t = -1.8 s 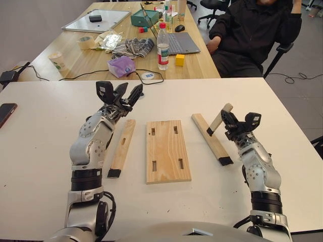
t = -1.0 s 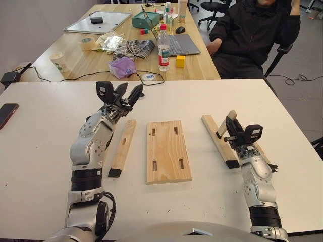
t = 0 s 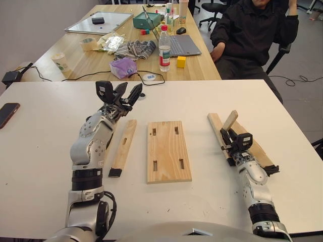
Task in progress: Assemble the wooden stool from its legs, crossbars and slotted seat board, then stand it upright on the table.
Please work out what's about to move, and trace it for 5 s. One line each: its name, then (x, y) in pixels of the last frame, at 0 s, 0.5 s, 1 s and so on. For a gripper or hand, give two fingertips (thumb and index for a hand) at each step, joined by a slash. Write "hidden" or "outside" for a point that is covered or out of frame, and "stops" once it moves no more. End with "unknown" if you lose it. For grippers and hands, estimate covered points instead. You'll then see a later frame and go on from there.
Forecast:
wooden leg with black tip: (222, 139) (227, 142) (230, 144) (230, 144) (231, 145) (234, 149) (234, 149) (234, 149) (224, 130) (202, 81) (174, 65)
wooden crossbar with black tip: (229, 123) (232, 126) (234, 128) (237, 128) (237, 129) (238, 133) (239, 133) (240, 133) (238, 114) (239, 66) (226, 48)
left gripper: (127, 82)/(142, 84) (124, 83)/(139, 84) (121, 84)/(136, 84) (121, 84)/(136, 84) (122, 83)/(137, 83) (121, 83)/(136, 83) (112, 91)/(127, 89) (110, 94)/(126, 92) (118, 82)/(131, 81) (136, 59)/(144, 60) (144, 40)/(150, 41)
right gripper: (221, 129)/(229, 129) (229, 97)/(239, 95) (229, 61)/(237, 58) (224, 80)/(230, 81) (229, 69)/(236, 70) (230, 79)/(237, 79) (255, 100)/(262, 98) (237, 156)/(251, 153) (222, 149)/(236, 145) (210, 117)/(219, 110) (197, 109)/(201, 99)
seated person's left hand (as seen): (217, 55)/(212, 61) (216, 54)/(211, 60) (217, 54)/(212, 60) (219, 55)/(213, 62) (223, 58)/(217, 67) (228, 62)/(222, 72) (223, 58)/(217, 68) (216, 52)/(210, 58) (214, 50)/(208, 55) outside (218, 46)/(211, 50)
standing person's left hand (as seen): outside outside outside outside outside outside outside (310, 29)/(306, 35) (303, 19)/(299, 24) outside outside

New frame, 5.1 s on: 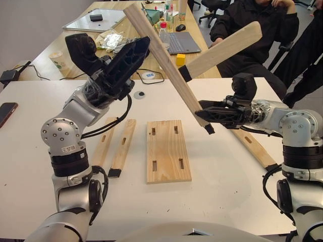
wooden leg with black tip: (169, 69) (164, 77) (145, 71) (140, 111) (143, 132) (140, 133) (138, 132) (139, 136) (141, 146) (140, 148) (140, 150)
wooden crossbar with black tip: (221, 51) (214, 59) (194, 56) (173, 107) (170, 130) (169, 131) (166, 129) (168, 135) (172, 149) (172, 150) (171, 152)
left gripper: (143, 39)/(150, 38) (156, 52)/(164, 52) (134, 45)/(140, 43) (135, 92)/(142, 97) (145, 112)/(147, 120) (143, 114)/(145, 122) (141, 113)/(142, 122) (143, 119)/(144, 130) (148, 130)/(149, 145) (149, 96)/(151, 106) (149, 62)/(153, 68)
right gripper: (195, 113)/(199, 102) (191, 119)/(195, 107) (189, 132)/(184, 116) (201, 140)/(204, 124) (204, 135)/(209, 120) (204, 137)/(208, 121) (204, 137)/(208, 122) (201, 138)/(205, 123) (203, 135)/(207, 120) (204, 130)/(211, 116) (205, 124)/(215, 113)
seated person's left hand (as seen): (218, 46)/(211, 50) (217, 47)/(210, 51) outside (215, 49)/(209, 54) stops
seated person's right hand (as seen): (278, 5)/(272, 4) (277, 6)/(272, 4) (276, 5)/(269, 2) (274, 5)/(267, 2) (260, 15)/(251, 22) (267, 15)/(261, 20) (267, 12)/(261, 17) (263, 4)/(256, 9) (269, 6)/(263, 5) (270, 5)/(264, 4) (270, 4)/(264, 3)
standing person's left hand (as seen): outside outside outside (315, 49)/(311, 52) outside outside outside (321, 39)/(319, 43) (317, 40)/(314, 43) (301, 30)/(297, 35) (285, 20)/(280, 26)

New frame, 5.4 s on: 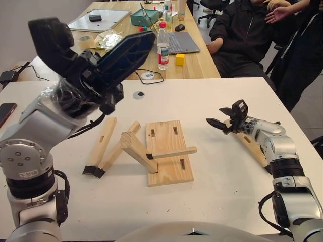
wooden leg with black tip: (100, 145) (100, 145) (100, 145) (100, 145) (122, 105) (160, 38) (178, 38) (181, 41) (185, 42) (197, 83) (201, 123)
left gripper: (149, 33)/(155, 34) (114, 76)/(119, 77) (94, 112)/(99, 114) (95, 138)/(103, 140) (118, 107)/(129, 111) (156, 37)/(169, 45) (171, 43)/(182, 52) (173, 49)/(184, 59) (157, 23)/(169, 31) (138, 16)/(149, 20) (132, 33)/(141, 35)
right gripper: (206, 119)/(219, 109) (208, 113)/(222, 104) (210, 110)/(225, 102) (212, 111)/(227, 104) (203, 75)/(217, 70) (187, 12)/(198, 12) (194, 0)/(201, 0) (200, 0)/(205, 0) (202, 0)/(207, 0) (205, 57)/(206, 53) (204, 108)/(202, 101)
seated person's left hand (as seen): (216, 49)/(209, 54) (219, 55)/(211, 57) (222, 59)/(213, 58) (224, 59)/(213, 58) (224, 59)/(213, 58) (223, 59)/(212, 57) (223, 59)/(212, 57) (220, 57)/(210, 54) (219, 54)/(210, 54) (218, 52)/(210, 54) (221, 55)/(212, 56)
standing person's left hand (as seen): (271, 12)/(265, 19) (284, 35)/(279, 40) (287, 45)/(281, 49) (273, 37)/(267, 39) outside outside outside outside (176, 20)/(171, 23) (198, 16)/(192, 18) outside

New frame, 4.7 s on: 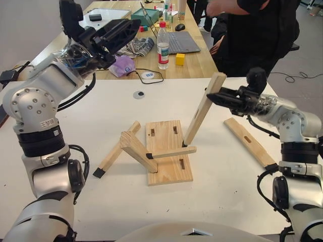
slotted wooden seat board: (168, 152) (168, 152) (167, 153) (166, 153) (163, 154) (160, 154) (159, 154) (159, 154) (158, 154) (158, 154) (152, 151)
wooden leg with black tip: (139, 152) (139, 152) (138, 152) (137, 153) (135, 155) (132, 156) (131, 156) (131, 156) (130, 157) (129, 157) (121, 154)
wooden crossbar with black tip: (171, 153) (171, 153) (170, 153) (169, 153) (168, 153) (165, 153) (164, 153) (163, 153) (162, 153) (161, 154) (153, 151)
wooden leg with black tip: (203, 111) (199, 131) (201, 134) (202, 139) (200, 143) (197, 144) (195, 142) (194, 141) (192, 142) (191, 143) (182, 141)
wooden leg with black tip: (118, 149) (118, 149) (118, 149) (116, 150) (116, 151) (115, 151) (115, 151) (114, 151) (114, 151) (114, 151) (111, 151)
left gripper: (131, 20)/(141, 21) (133, 41)/(142, 44) (139, 42)/(147, 45) (150, 55)/(160, 62) (164, 78)/(173, 90) (171, 105)/(179, 119) (175, 124)/(179, 136) (177, 135)/(179, 143) (178, 140)/(181, 148) (178, 146)/(182, 152) (173, 108)/(177, 113)
right gripper: (206, 96)/(205, 89) (202, 116)/(200, 108) (205, 126)/(202, 114) (206, 137)/(201, 123) (204, 145)/(198, 129) (200, 146)/(194, 130) (198, 144)/(192, 129) (197, 144)/(191, 129) (195, 145)/(189, 130) (193, 146)/(187, 130) (183, 147)/(179, 132)
seated person's left hand (as seen): (217, 51)/(210, 54) (224, 57)/(212, 57) (222, 59)/(211, 59) (220, 59)/(210, 59) (220, 58)/(209, 59) (231, 41)/(226, 49) (214, 23)/(211, 31) (207, 23)/(205, 26) (224, 27)/(224, 29) (240, 32)/(243, 31) (244, 27)/(249, 22)
seated person's right hand (as seen): outside outside (264, 4)/(259, 3) outside (242, 19)/(235, 24) (244, 23)/(237, 31) (247, 28)/(241, 37) (250, 29)/(244, 37) (251, 29)/(246, 34) (253, 28)/(247, 31) (254, 23)/(248, 25)
standing person's left hand (as seen): (212, 13)/(207, 15) outside outside (208, 19)/(206, 24) (230, 42)/(225, 45) (256, 52)/(250, 54) (282, 51)/(276, 55) (290, 52)/(284, 57) (284, 52)/(279, 56) (278, 51)/(273, 56) (265, 45)/(258, 47)

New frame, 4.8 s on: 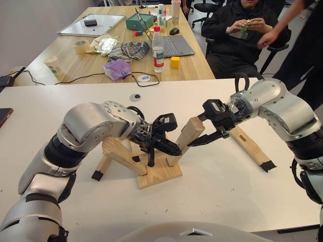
slotted wooden seat board: (154, 153) (149, 149) (149, 148) (149, 148) (151, 142) (156, 135) (156, 135) (156, 135) (156, 135) (156, 134) (175, 159)
wooden leg with black tip: (125, 156) (117, 150) (116, 148) (116, 147) (119, 136) (126, 127) (126, 127) (125, 128) (125, 128) (123, 124) (156, 108)
wooden crossbar with black tip: (156, 153) (148, 149) (147, 148) (148, 148) (148, 140) (152, 132) (152, 132) (152, 133) (152, 133) (149, 132) (148, 129)
wooden leg with black tip: (185, 142) (177, 140) (177, 140) (177, 140) (175, 135) (179, 127) (179, 127) (180, 128) (180, 128) (176, 129) (130, 143)
left gripper: (178, 148)/(182, 154) (164, 48)/(170, 51) (75, 80)/(79, 81) (103, 124)/(107, 127) (116, 131)/(121, 134) (62, 69)/(67, 69) (127, 23)/(133, 25) (112, 58)/(116, 57) (116, 144)/(120, 147) (131, 145)/(136, 148) (142, 124)/(146, 127)
right gripper: (187, 145)/(182, 131) (176, 150)/(174, 135) (188, 162)/(190, 146) (195, 150)/(198, 144) (182, 137)/(185, 135) (207, 94)/(210, 92) (170, 29)/(176, 26) (159, 82)/(164, 80) (185, 82)/(190, 80) (168, 122)/(170, 119) (144, 138)/(147, 135)
seated person's left hand (as seen): (244, 27)/(249, 22) (244, 27)/(249, 23) (249, 28)/(254, 25) (205, 25)/(203, 20) (230, 29)/(226, 31) (239, 44)/(235, 49) (226, 45)/(221, 50) (227, 53)/(222, 59) stops
seated person's right hand (as seen): (253, 22)/(248, 24) (254, 23)/(248, 26) (259, 24)/(254, 27) (253, 30)/(247, 36) (259, 29)/(253, 34) (272, 44)/(267, 48) (274, 60)/(273, 70) stops

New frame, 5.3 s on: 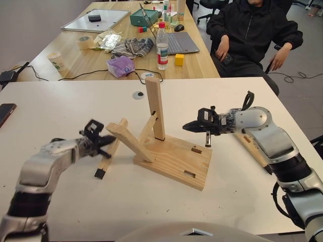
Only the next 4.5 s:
slotted wooden seat board: (175, 159) (175, 159) (164, 149) stops
wooden leg with black tip: (156, 108) (158, 108) (183, 101) stops
wooden crossbar with black tip: (148, 129) (149, 128) (161, 105) stops
wooden leg with black tip: (251, 145) (251, 145) (251, 145) (251, 145) (251, 145) (250, 146) (244, 149) stops
wooden leg with black tip: (130, 143) (132, 141) (139, 103) stops
left gripper: (112, 136)/(116, 138) (149, 171)/(153, 174) (141, 135)/(144, 137) (122, 124)/(126, 126) (107, 115)/(110, 117) (106, 113)/(110, 115) (108, 113)/(112, 114) (107, 109)/(111, 111) stops
right gripper: (182, 127)/(185, 125) (192, 142)/(195, 140) (183, 147)/(185, 145) (219, 125)/(223, 122) (250, 113)/(254, 111) (253, 141)/(258, 137) (251, 143)/(255, 139) (249, 145)/(254, 141) (252, 139)/(259, 135) (253, 135)/(262, 131)

